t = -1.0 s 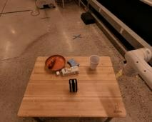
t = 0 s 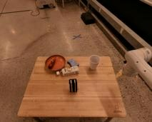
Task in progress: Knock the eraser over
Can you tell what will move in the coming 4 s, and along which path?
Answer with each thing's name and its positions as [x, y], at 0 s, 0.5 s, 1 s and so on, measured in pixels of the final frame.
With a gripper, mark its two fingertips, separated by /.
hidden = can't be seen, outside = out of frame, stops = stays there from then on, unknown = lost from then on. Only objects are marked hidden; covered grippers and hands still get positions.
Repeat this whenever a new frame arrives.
robot gripper with yellow fingers: [116, 77]/[138, 77] [116, 77]/[138, 77] [113, 79]/[134, 80] [105, 82]/[126, 82] [96, 86]/[115, 85] [87, 89]/[106, 87] [81, 90]/[100, 86] [76, 89]/[95, 85] [75, 88]/[93, 84]

